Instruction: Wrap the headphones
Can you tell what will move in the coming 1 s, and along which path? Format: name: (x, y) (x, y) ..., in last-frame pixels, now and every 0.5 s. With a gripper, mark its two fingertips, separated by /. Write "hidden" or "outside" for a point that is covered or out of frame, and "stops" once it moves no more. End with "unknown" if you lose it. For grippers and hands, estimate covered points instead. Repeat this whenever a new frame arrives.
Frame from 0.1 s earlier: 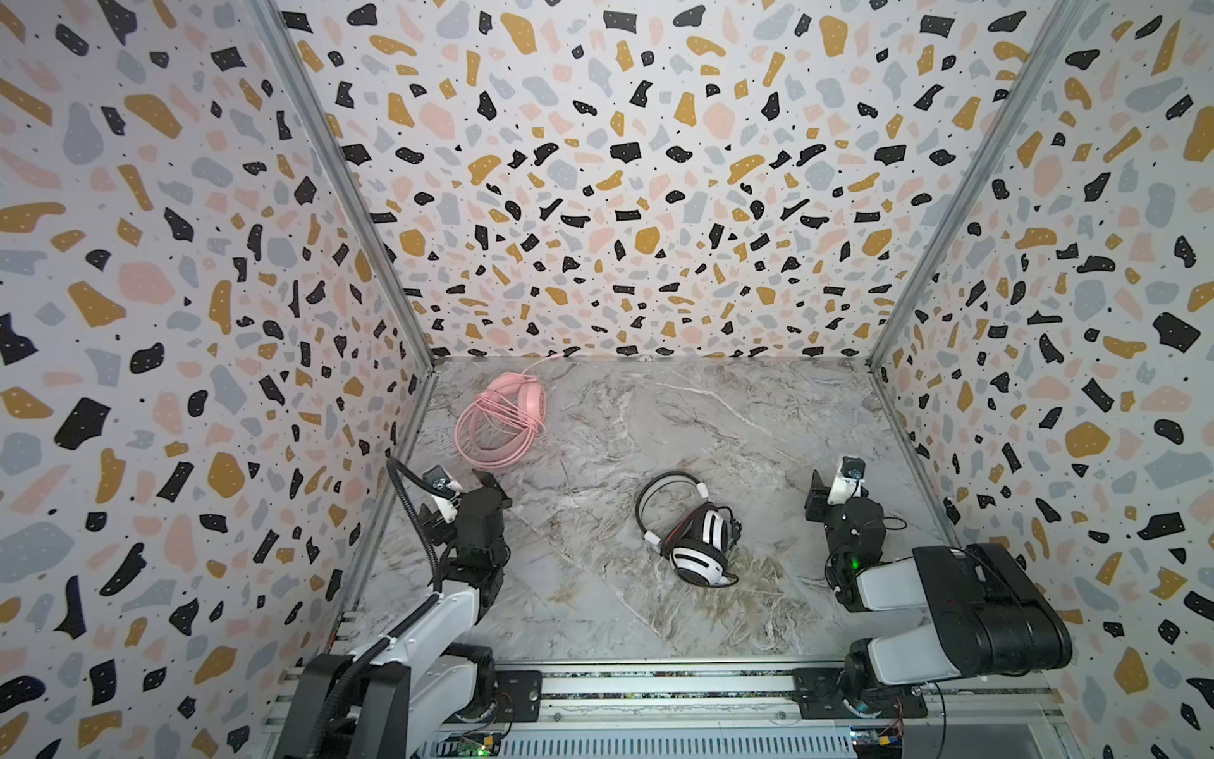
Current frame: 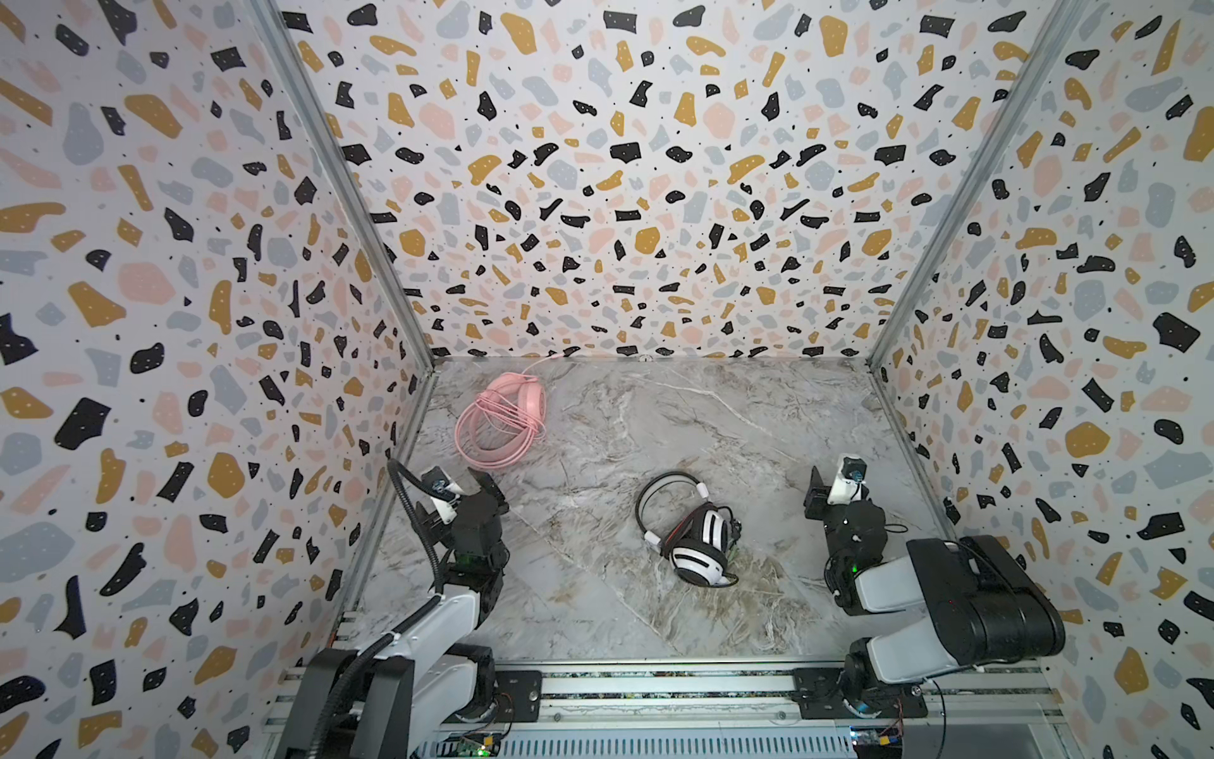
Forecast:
robot's left gripper: (424, 498)/(469, 467) (447, 482)/(495, 466) (450, 480)/(498, 465)

